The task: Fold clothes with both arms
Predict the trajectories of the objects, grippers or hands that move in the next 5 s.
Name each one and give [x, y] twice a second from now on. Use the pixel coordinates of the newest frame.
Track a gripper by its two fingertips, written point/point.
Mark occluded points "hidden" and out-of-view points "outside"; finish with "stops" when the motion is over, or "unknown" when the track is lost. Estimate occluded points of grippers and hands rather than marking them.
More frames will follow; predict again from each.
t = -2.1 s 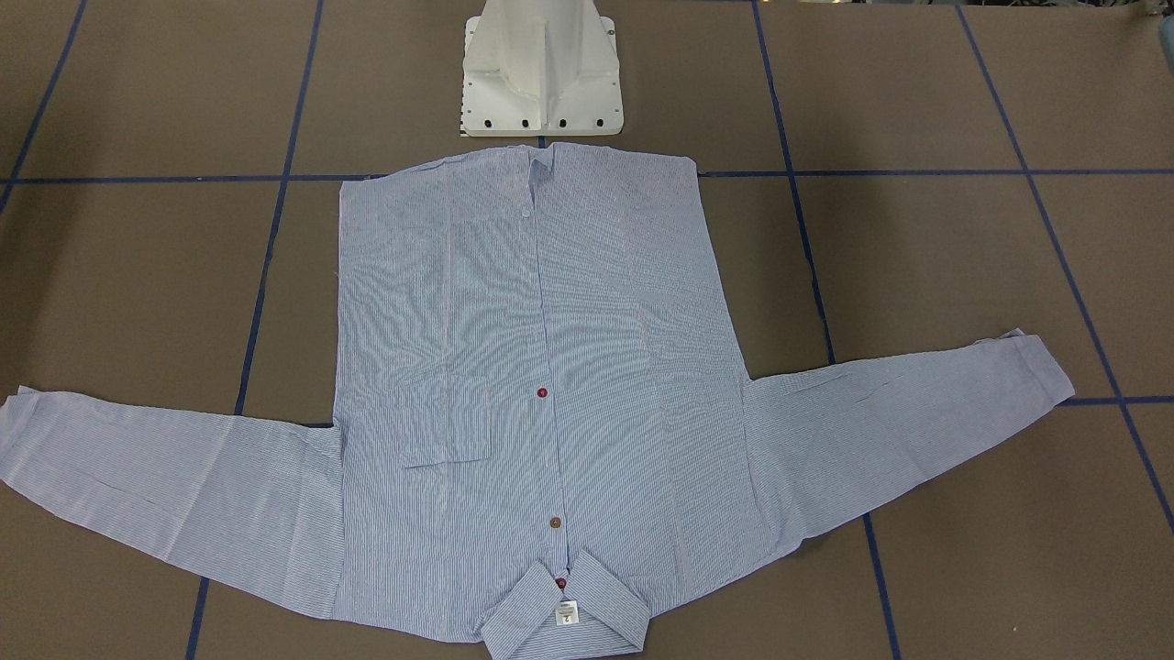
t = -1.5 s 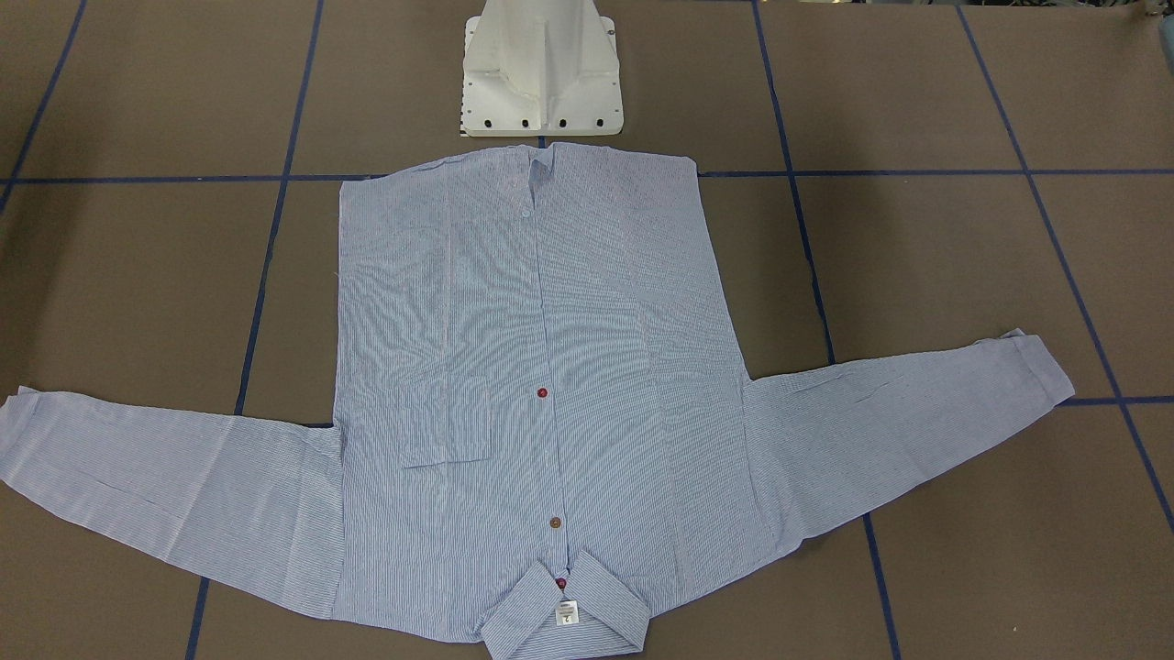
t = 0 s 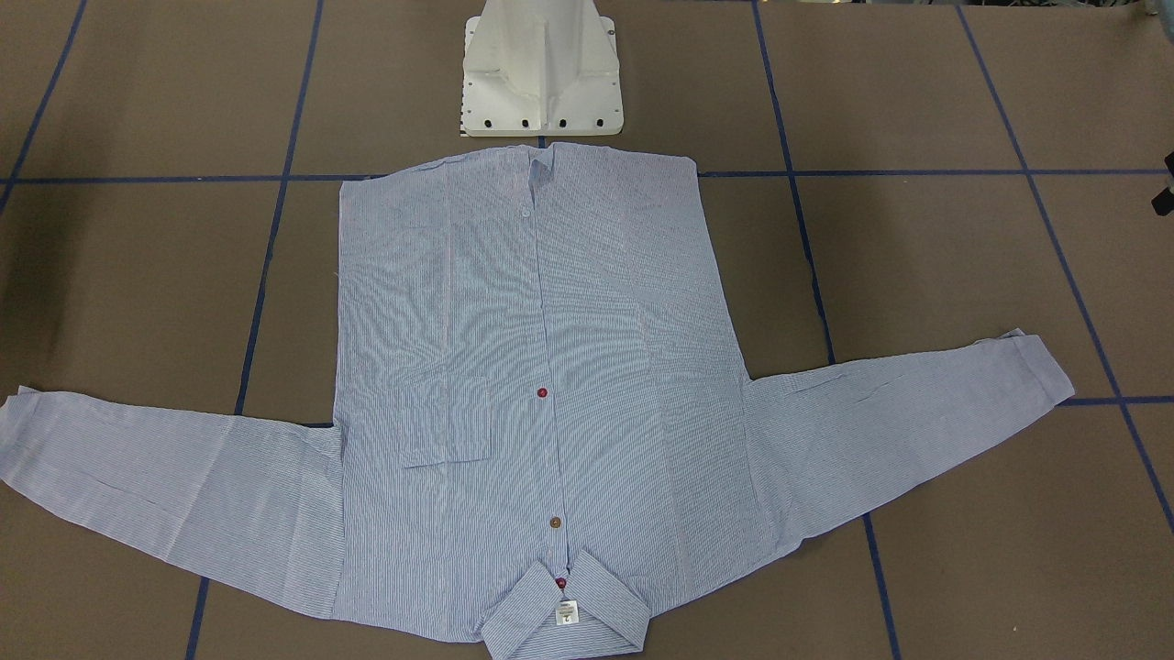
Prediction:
robot's right gripper: outside [15, 397]/outside [34, 403]/outside [35, 403]/outside [26, 403]/[1, 404] stops

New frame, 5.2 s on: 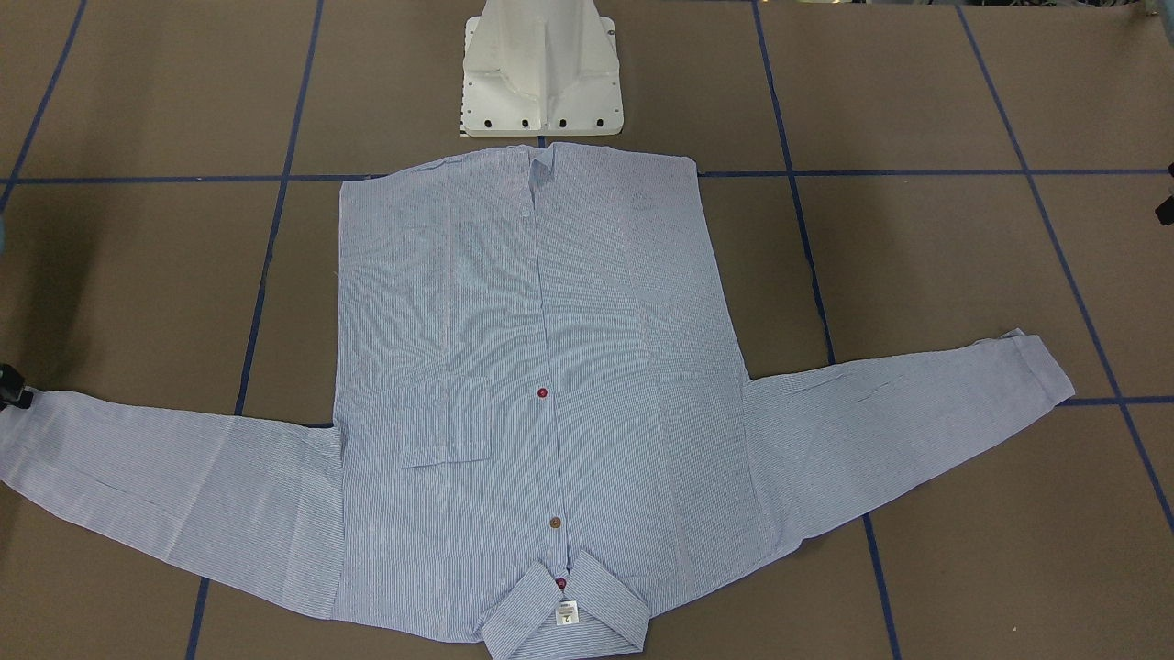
light blue striped shirt: [545, 411] [545, 411] [545, 411] [550, 409] [569, 404] [581, 401] [589, 399] stops
robot's right gripper: [30, 403]/[7, 404] [31, 403]/[13, 404] [26, 404]/[25, 404] [29, 379]/[29, 379] [219, 350]/[219, 350] [426, 356]/[426, 357] [541, 378]/[541, 378] [593, 380]/[593, 380] [632, 387]/[632, 387] [649, 382]/[648, 382] [689, 355]/[662, 376]

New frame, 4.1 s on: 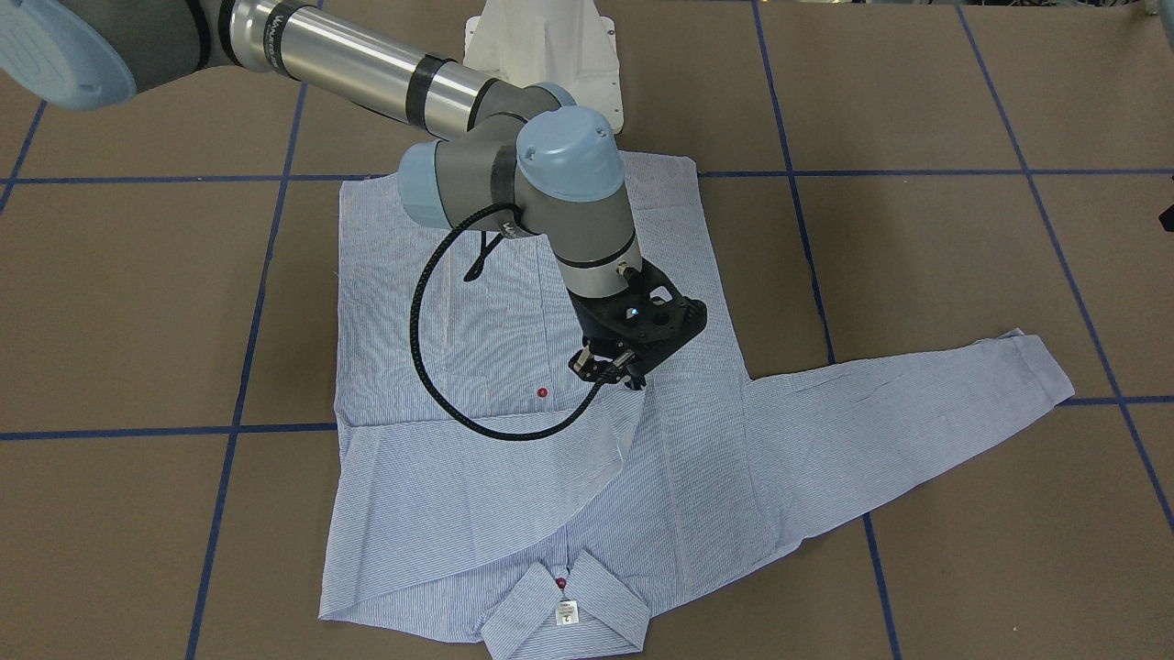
robot's left gripper: outside/[1167, 227] outside/[1168, 230] outside/[1168, 232] outside/[1170, 250] outside/[1147, 312] [1116, 340]/[1068, 348] [1080, 347]/[1043, 354] [1063, 351]/[1033, 356] [1054, 354]/[1033, 357] [1046, 356]/[1032, 359] [1017, 350]/[1017, 350]
robot's right gripper: [637, 387]/[637, 387] [652, 379]/[651, 380] [696, 349]/[659, 377] [689, 337]/[629, 376] [539, 323]/[462, 354] [401, 309]/[313, 330] [379, 305]/[291, 325] [376, 307]/[288, 327] stops

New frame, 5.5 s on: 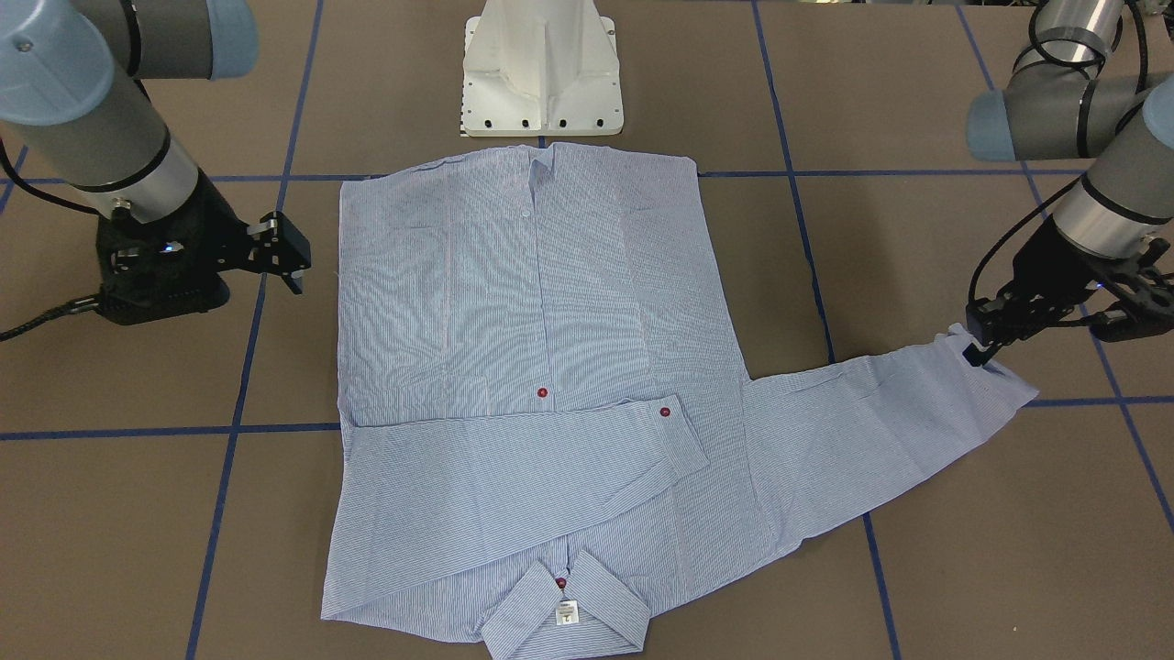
light blue striped shirt: [594, 398] [572, 397] [551, 396] [544, 395] stops
robot's left gripper: [972, 362]/[972, 362] [860, 359]/[860, 359] [647, 344]/[646, 344] [548, 321]/[547, 321] [510, 340]/[510, 340] [468, 329]/[468, 329] [446, 300]/[417, 303] [496, 290]/[434, 294] [608, 253]/[544, 253] [669, 234]/[607, 232] [673, 232]/[611, 229]
robot's right gripper: [299, 289]/[213, 307] [159, 292]/[69, 309] [104, 291]/[12, 305] [82, 291]/outside [77, 292]/outside [78, 293]/outside [81, 293]/outside [109, 280]/[22, 292] [230, 257]/[161, 268] [333, 211]/[271, 217] [373, 185]/[316, 189]

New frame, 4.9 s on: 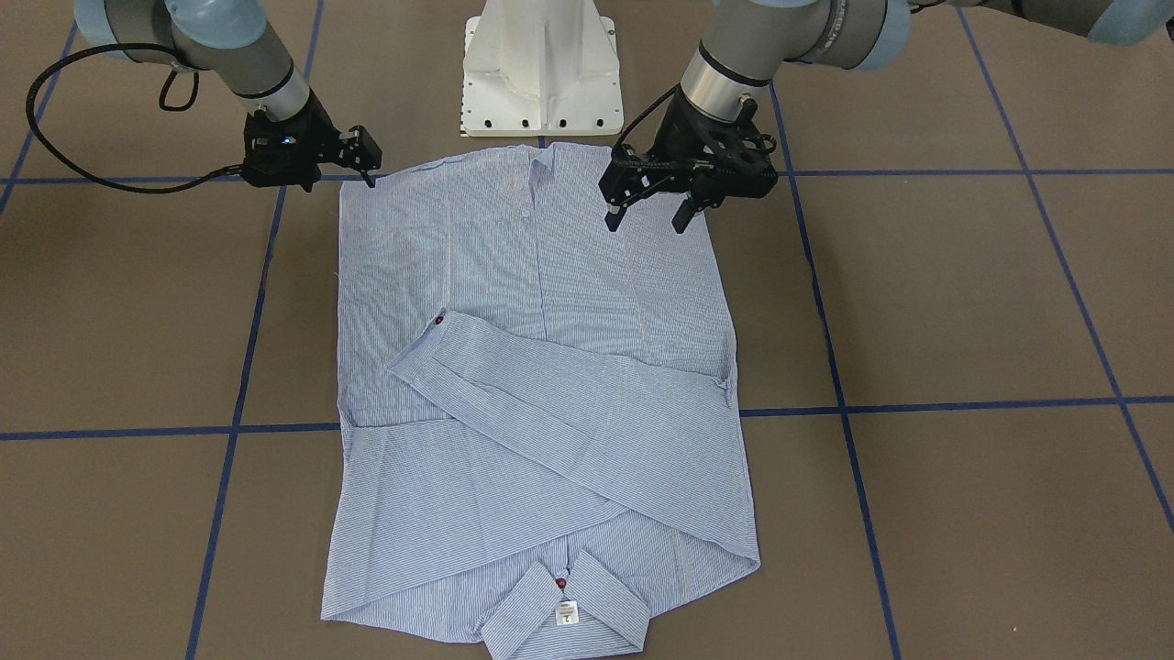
robot's left gripper: [673, 232]/[611, 230] [673, 232]/[611, 229] [673, 232]/[612, 229] [674, 233]/[612, 230] [674, 232]/[612, 230] [676, 232]/[614, 231] [676, 232]/[615, 232] [701, 230]/[643, 233] [694, 179]/[645, 188] [696, 165]/[653, 175] [697, 168]/[660, 178]
robot's right gripper: [372, 186]/[313, 191] [371, 190]/[319, 193] [365, 190]/[329, 192] [354, 190]/[340, 191] [355, 191]/[335, 192] [355, 192]/[335, 192] [349, 191]/[349, 191] [358, 178]/[358, 178] stops

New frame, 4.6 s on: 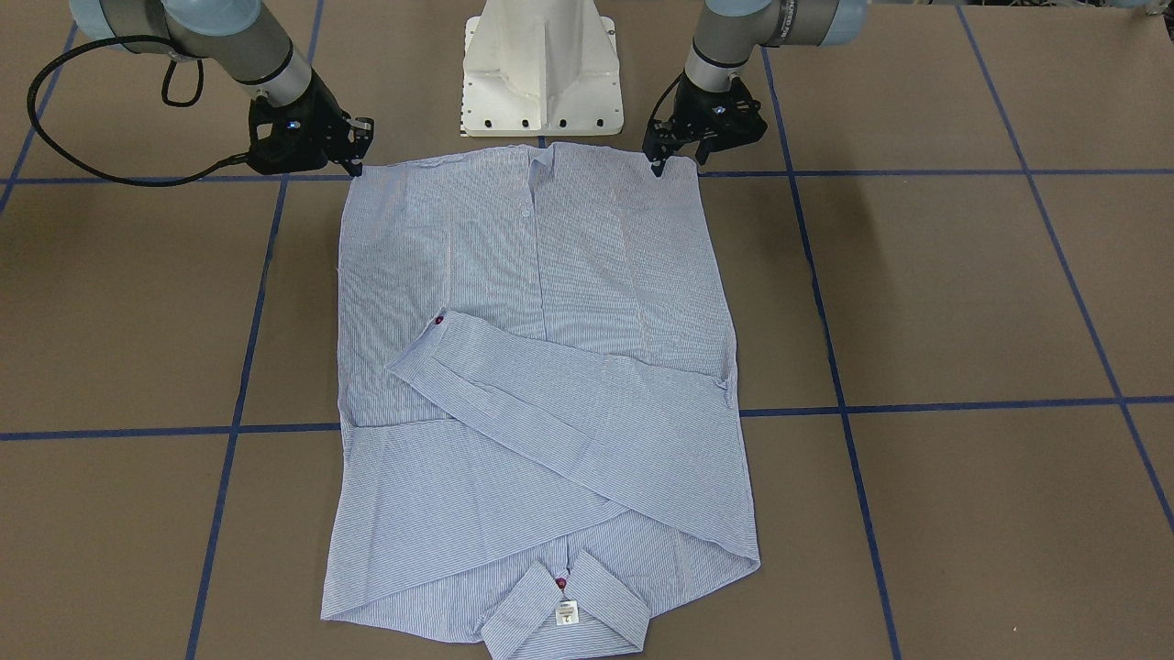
light blue striped shirt: [539, 391] [539, 391] [539, 391] [539, 391] [539, 391] [539, 391] [539, 385] [539, 364] [539, 343] stops
robot's left gripper: [696, 165]/[656, 176] [698, 169]/[662, 179] [702, 172]/[671, 181] [700, 173]/[673, 181] [694, 173]/[679, 177] [688, 171]/[684, 172] [690, 159]/[689, 160] [695, 128]/[695, 128] [697, 106]/[696, 107] [689, 132]/[688, 132] [711, 176]/[711, 176]
robot's right gripper: [359, 173]/[359, 173] [356, 175]/[356, 175] [355, 176]/[355, 176] [354, 177]/[354, 177] [354, 177]/[354, 177] [354, 177]/[354, 177] [352, 166]/[352, 166] [347, 118]/[347, 118] [345, 96]/[345, 97] [342, 133]/[342, 133] [340, 163]/[340, 163]

